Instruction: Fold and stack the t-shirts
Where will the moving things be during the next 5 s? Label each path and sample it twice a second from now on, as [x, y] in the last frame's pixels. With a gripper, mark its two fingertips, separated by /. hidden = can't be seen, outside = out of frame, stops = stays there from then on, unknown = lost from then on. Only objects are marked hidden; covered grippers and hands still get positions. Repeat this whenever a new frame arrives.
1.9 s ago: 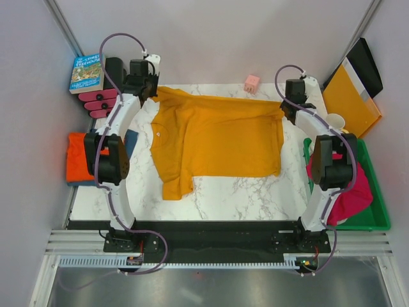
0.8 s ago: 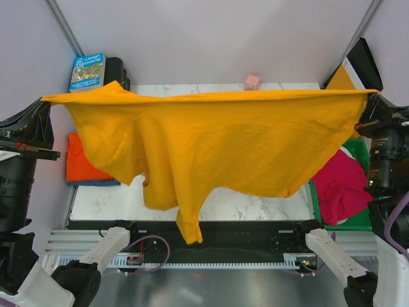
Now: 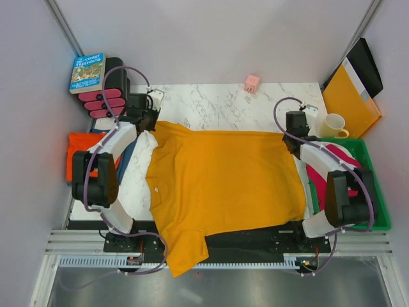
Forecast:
yellow-orange t-shirt: [219, 185] [211, 161] [207, 150] [206, 150] [206, 151] [205, 159] [204, 162] stops
robot's left gripper: [153, 123]/[153, 123] [155, 92]/[155, 92] [156, 84]/[156, 84] [151, 89]/[151, 89] [144, 92]/[144, 92] [144, 114]/[144, 114] [143, 129]/[143, 129] [146, 142]/[146, 142] [147, 150]/[147, 150] [139, 145]/[155, 150] [142, 124]/[157, 127]
robot's right gripper: [293, 137]/[293, 137] [285, 119]/[285, 119] [282, 108]/[282, 108] [283, 111]/[283, 111] [285, 113]/[285, 113] [285, 130]/[285, 130] [284, 134]/[284, 134] [283, 136]/[283, 136] [283, 140]/[283, 140] [277, 132]/[292, 139] [275, 124]/[286, 129]

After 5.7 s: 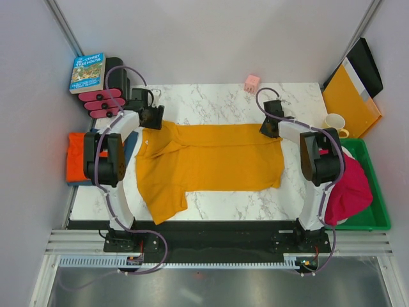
yellow-orange t-shirt: [204, 162] [205, 156] [206, 151] stops
robot's left gripper: [150, 125]/[161, 127] [150, 132]/[161, 134] [151, 116]/[162, 118] [157, 110]/[168, 111] [168, 127]/[171, 127] [172, 136]/[173, 137] [170, 146]/[171, 146] [170, 122]/[171, 122] [176, 140]/[177, 140] [168, 148]/[177, 152] [136, 148]/[156, 152]
robot's right gripper: [267, 132]/[267, 132] [267, 133]/[267, 133] [267, 123]/[267, 123] [253, 112]/[255, 113] [247, 123]/[247, 123] [251, 138]/[251, 138] [250, 146]/[250, 146] [251, 148]/[251, 148] [252, 154]/[252, 154] [250, 154]/[253, 155] [264, 164]/[273, 166]

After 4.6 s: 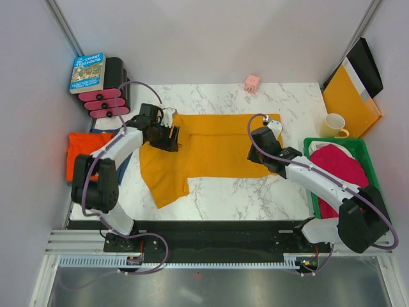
robot's left gripper: [165, 146]/[177, 149] [132, 151]/[153, 154] [135, 154]/[154, 156] [140, 143]/[159, 146] [137, 143]/[157, 146] [137, 143]/[157, 146] [159, 132]/[180, 129] [159, 196]/[178, 189] [154, 201]/[163, 196] [155, 200]/[163, 195] [156, 205]/[164, 200]
robot's right gripper: [250, 153]/[255, 154] [265, 164]/[273, 166] [279, 156]/[289, 159] [281, 160]/[292, 164] [278, 155]/[289, 158] [278, 163]/[289, 165] [275, 164]/[286, 166] [272, 165]/[283, 166] [269, 166]/[280, 167] stops

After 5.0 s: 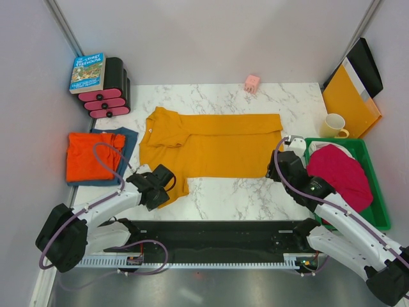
yellow-orange t-shirt: [206, 150] [206, 150] [207, 149] [208, 148] [208, 148] [208, 148] [208, 148] [214, 146] [218, 146] [218, 143] [218, 140]
robot's left gripper: [156, 205]/[164, 200] [163, 201]/[163, 201] [170, 179]/[170, 179] [169, 179]/[169, 179] [169, 179]/[169, 179] [170, 178]/[170, 178] [167, 176]/[167, 176] [149, 165]/[149, 165] [149, 164]/[149, 164] [149, 150]/[149, 150] [152, 136]/[152, 136]
robot's right gripper: [268, 166]/[279, 168] [269, 166]/[279, 167] [272, 176]/[278, 178] [272, 173]/[280, 175] [272, 171]/[279, 173] [273, 171]/[273, 171] [279, 169]/[279, 169] [296, 170]/[296, 170] [294, 173]/[294, 173] [294, 162]/[294, 162] [293, 149]/[293, 149]

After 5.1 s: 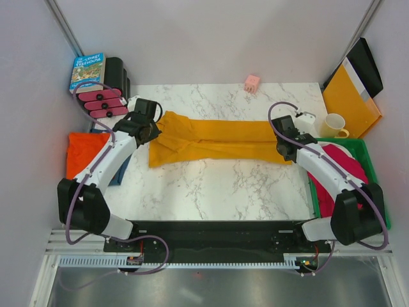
yellow-orange t-shirt: [218, 140] [220, 139] [221, 138] [222, 137] [222, 137] [221, 137] [218, 144] [215, 155] [214, 159] stops
robot's left gripper: [152, 134]/[152, 134] [159, 124]/[159, 124] [164, 120]/[164, 120] [165, 119]/[166, 119] [152, 122]/[170, 114] [166, 147]/[183, 142] [165, 159]/[180, 154] [154, 179]/[171, 173] [161, 161]/[161, 161] [158, 180]/[159, 180] [154, 180]/[163, 175]
robot's right gripper: [293, 149]/[293, 149] [294, 145]/[294, 145] [292, 145]/[292, 145] [292, 141]/[292, 141] [274, 127]/[281, 130] [268, 144]/[268, 144] [263, 152]/[263, 152] [259, 170]/[259, 170] [231, 144]/[231, 144] [193, 170]/[202, 165] [181, 168]/[192, 162]

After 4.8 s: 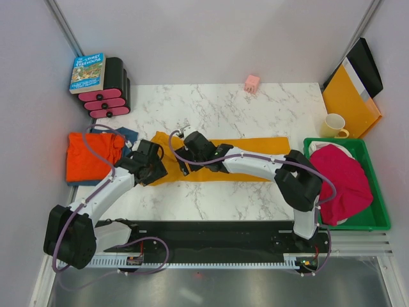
robot's left gripper: [154, 179]/[164, 174] [154, 182]/[163, 178] [155, 183]/[162, 179] [158, 183]/[161, 181] [161, 176]/[165, 174] [162, 161]/[170, 156] [167, 164]/[169, 163] [171, 156]/[174, 154] [173, 154]/[182, 150] [180, 159]/[185, 157] [181, 157]/[181, 157]
robot's right gripper: [182, 169]/[196, 160] [176, 162]/[187, 156] [175, 156]/[181, 153] [182, 157]/[182, 157] [192, 167]/[192, 167] [200, 169]/[200, 169] stops

